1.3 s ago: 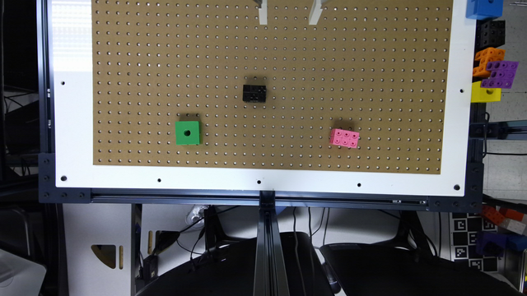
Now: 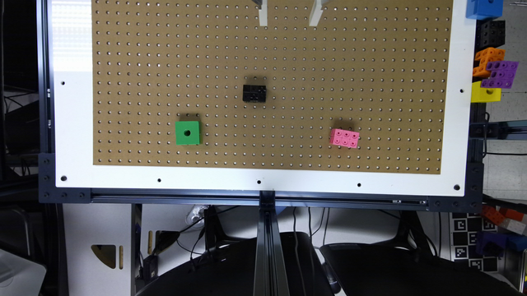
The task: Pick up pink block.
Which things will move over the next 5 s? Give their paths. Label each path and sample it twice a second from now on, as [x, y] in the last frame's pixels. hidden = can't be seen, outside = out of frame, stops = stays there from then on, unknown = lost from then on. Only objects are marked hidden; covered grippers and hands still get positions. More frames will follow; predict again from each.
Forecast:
gripper: [288, 17] [293, 34] [324, 59] [350, 103] [363, 113] [359, 119] [354, 128] [351, 133] [347, 133] [347, 138] [343, 138]

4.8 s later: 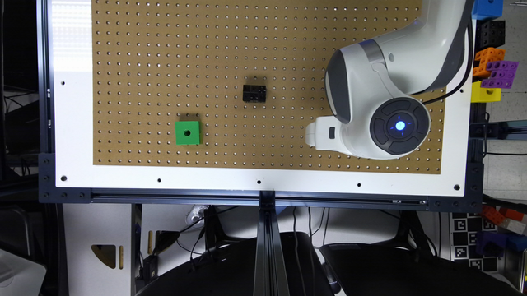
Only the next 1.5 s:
gripper: [343, 137] [343, 138] [346, 137] [354, 136]

